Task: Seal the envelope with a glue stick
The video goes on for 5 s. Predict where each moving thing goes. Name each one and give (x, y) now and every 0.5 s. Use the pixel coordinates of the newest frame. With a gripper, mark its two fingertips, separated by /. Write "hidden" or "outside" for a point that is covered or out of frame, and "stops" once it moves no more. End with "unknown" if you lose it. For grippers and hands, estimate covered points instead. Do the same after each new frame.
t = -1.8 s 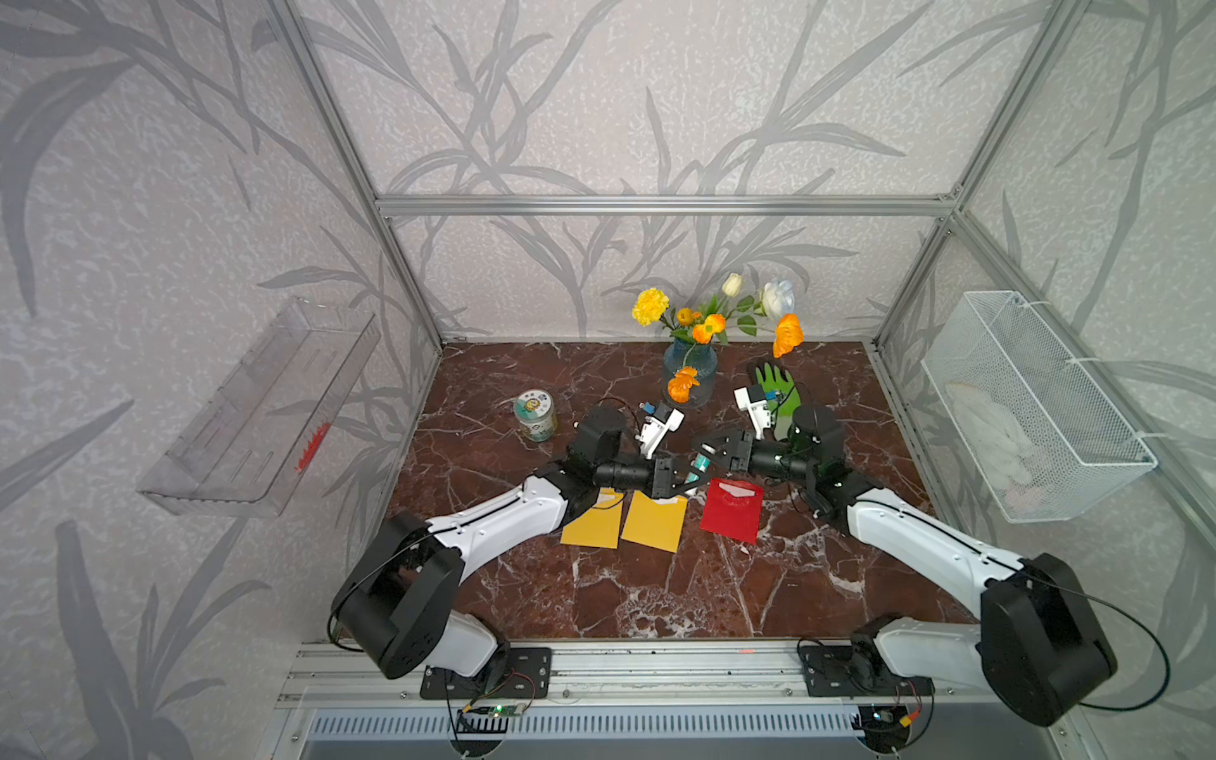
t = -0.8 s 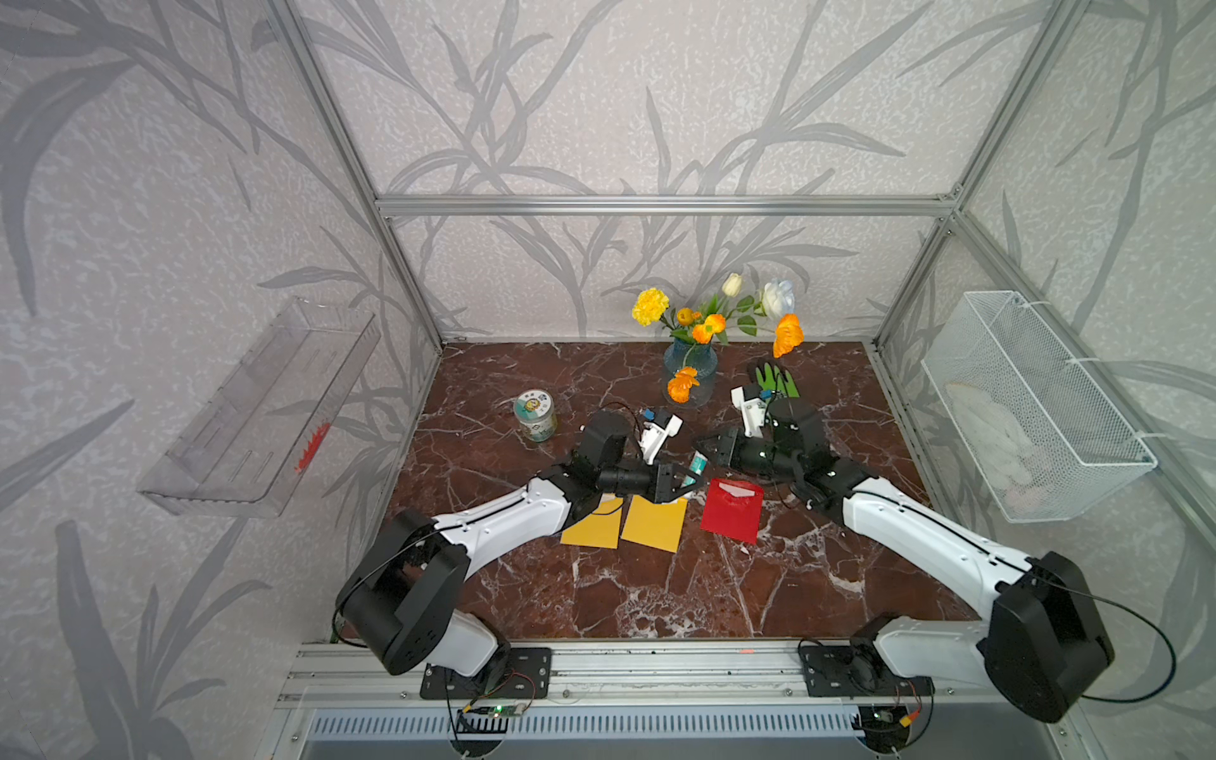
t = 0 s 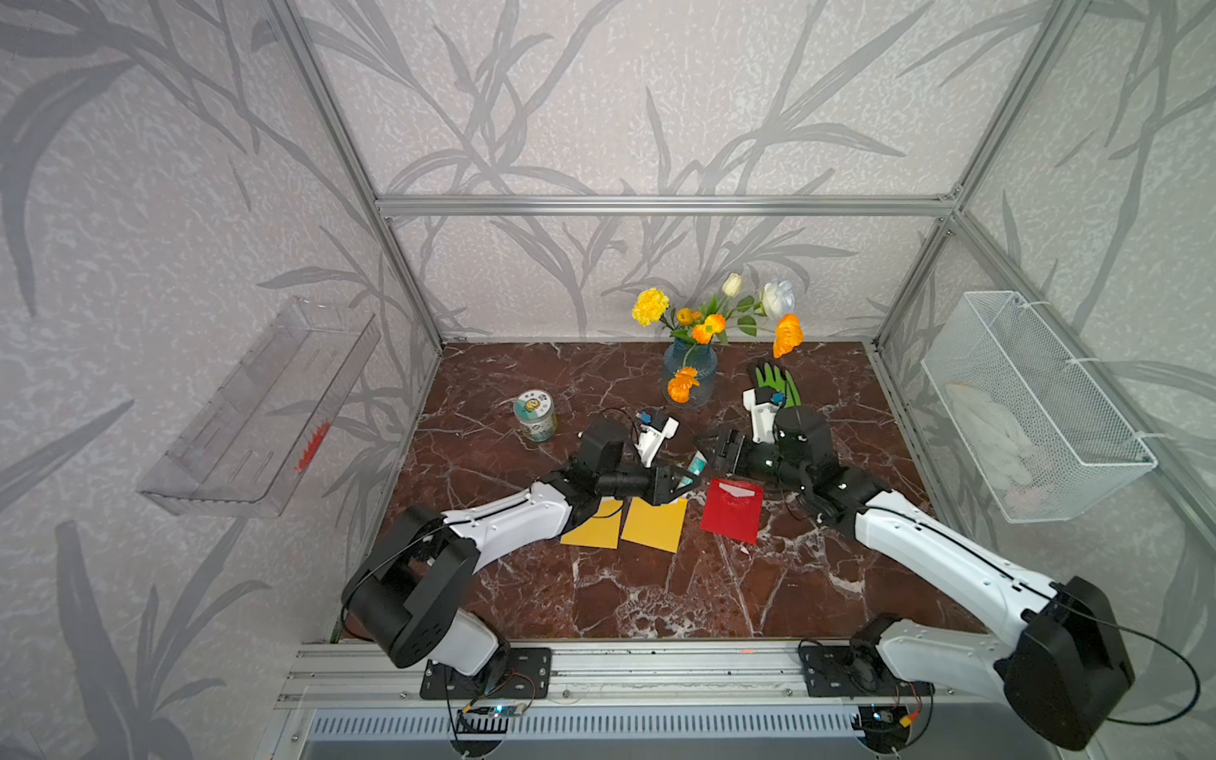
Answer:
glue stick: (693, 467) (703, 471) (701, 472) (694, 476) (697, 472) (700, 472) (700, 477) (698, 480) (698, 481) (701, 478) (716, 485)
robot's right gripper: (696, 439)/(721, 446) (701, 441)/(707, 445) (698, 443)/(700, 445) (692, 451)/(698, 456) (690, 438)/(715, 448) (688, 455)/(699, 460) (691, 455)/(695, 457) (688, 458)/(691, 460) (685, 461)/(693, 464) (687, 467)/(690, 469) (706, 467)/(713, 469)

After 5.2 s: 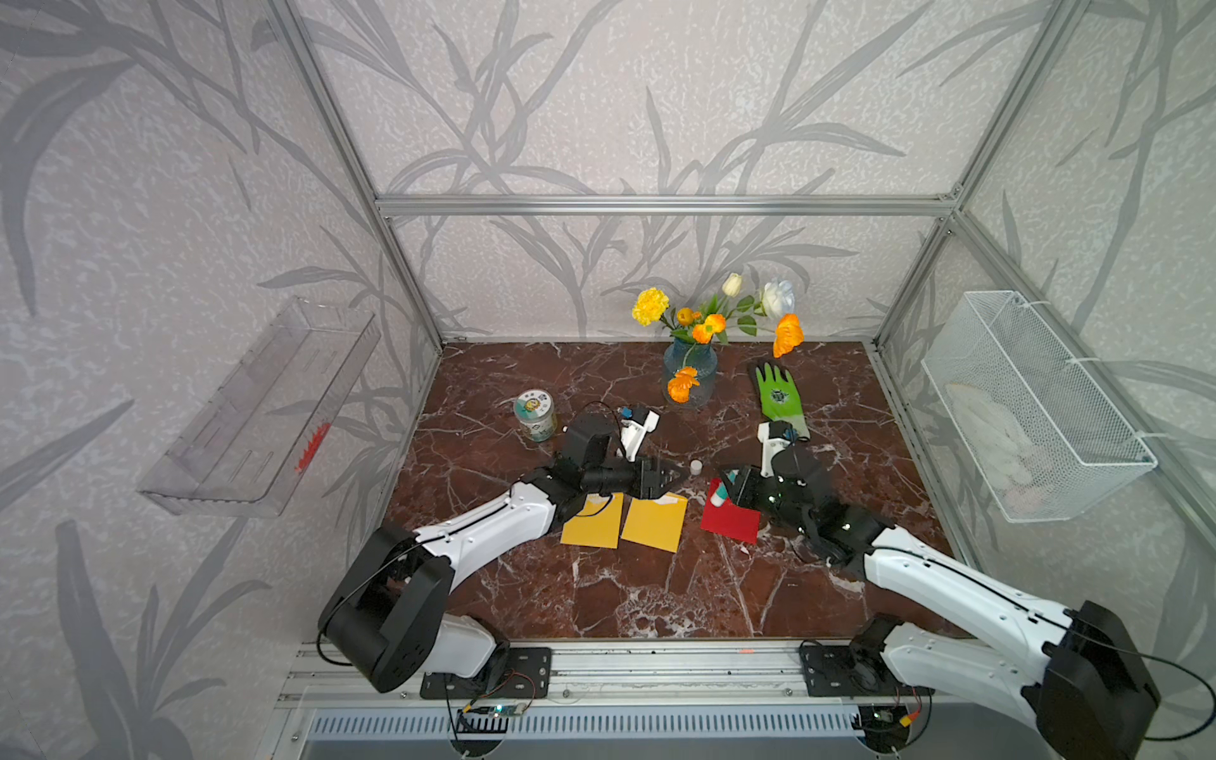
robot's left gripper: (670, 472)/(687, 476) (689, 487)/(689, 487) (713, 502)/(713, 502) stops
robot's right gripper: (720, 469)/(729, 471) (744, 478)/(754, 482) (745, 484)/(754, 489) (734, 475)/(744, 477) (735, 475)/(745, 478) (740, 477)/(751, 479) (738, 474)/(748, 477) (733, 472)/(743, 475) (729, 471)/(739, 475) (730, 476)/(739, 479) (736, 468)/(746, 471)

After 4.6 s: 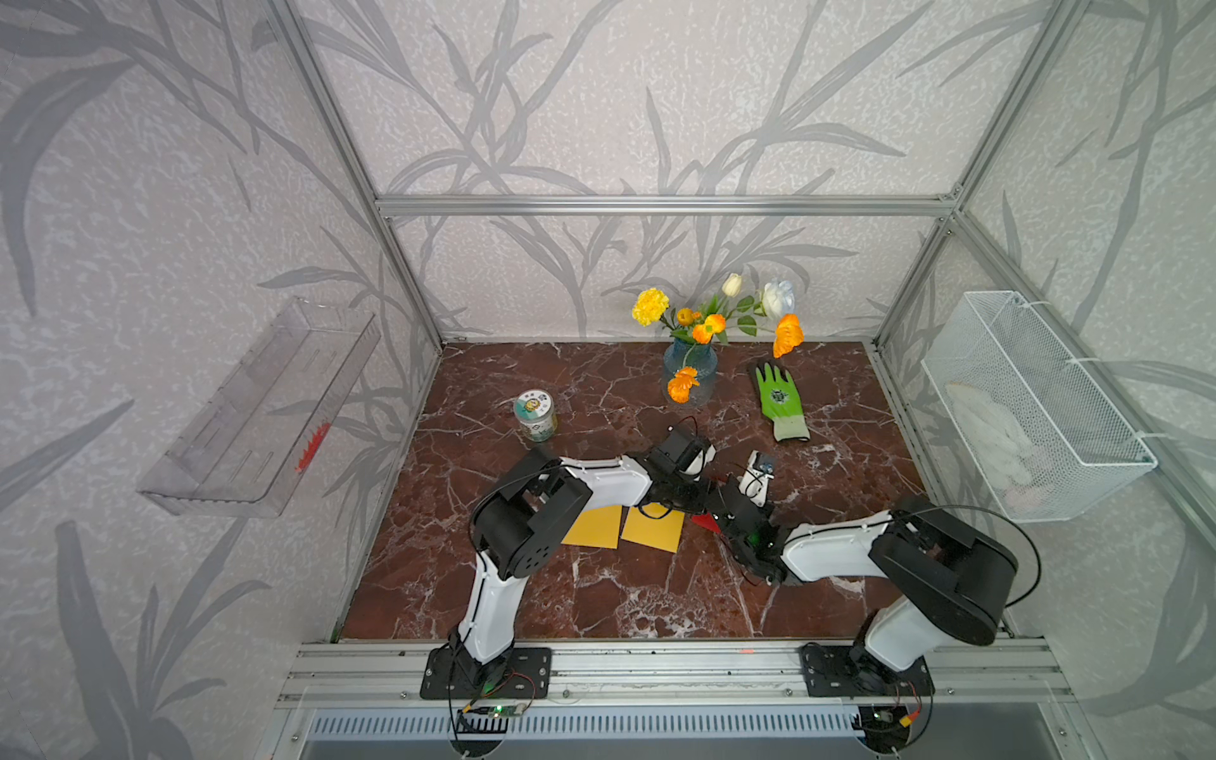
robot's left gripper: (713, 507)/(713, 507) (713, 507)/(714, 507) (713, 508)/(714, 508) (713, 508)/(713, 508) (713, 508)/(713, 508) (712, 507)/(712, 507) (711, 507)/(712, 507) (712, 507)/(712, 507) (712, 507)/(712, 507) (712, 508)/(712, 508) (725, 485)/(731, 484)
robot's right gripper: (730, 477)/(740, 481) (741, 463)/(750, 466) (737, 479)/(746, 482) (733, 473)/(743, 477) (737, 467)/(747, 471) (730, 466)/(738, 470) (730, 467)/(738, 471) (736, 474)/(746, 479) (749, 479)/(759, 483) (762, 453)/(772, 458) (793, 456)/(802, 462)

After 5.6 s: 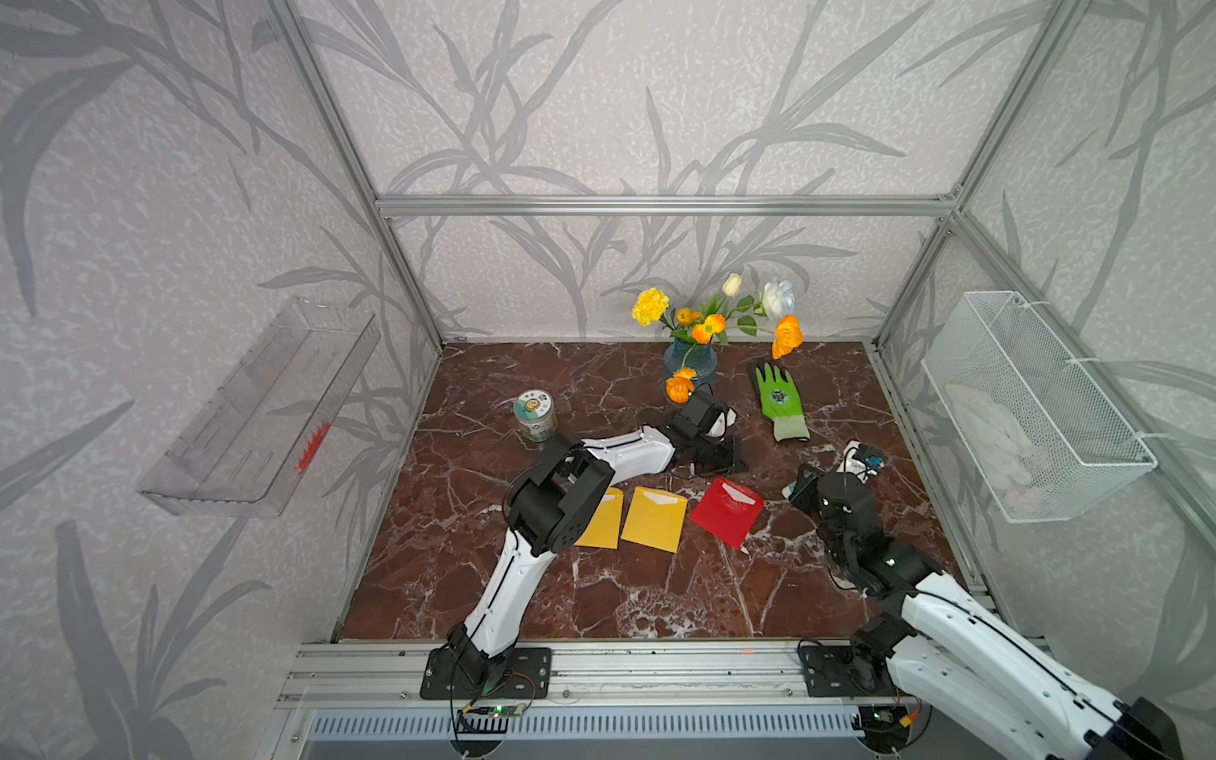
robot's left gripper: (749, 468)/(750, 468) (737, 492)/(738, 492) (736, 490)/(737, 490) (730, 501)/(731, 501) (731, 504)/(731, 504) (730, 500)/(730, 500) (734, 492)/(735, 492) (718, 494)/(718, 493) (717, 494)/(719, 492) (714, 491)/(719, 487) (722, 479)/(725, 476)

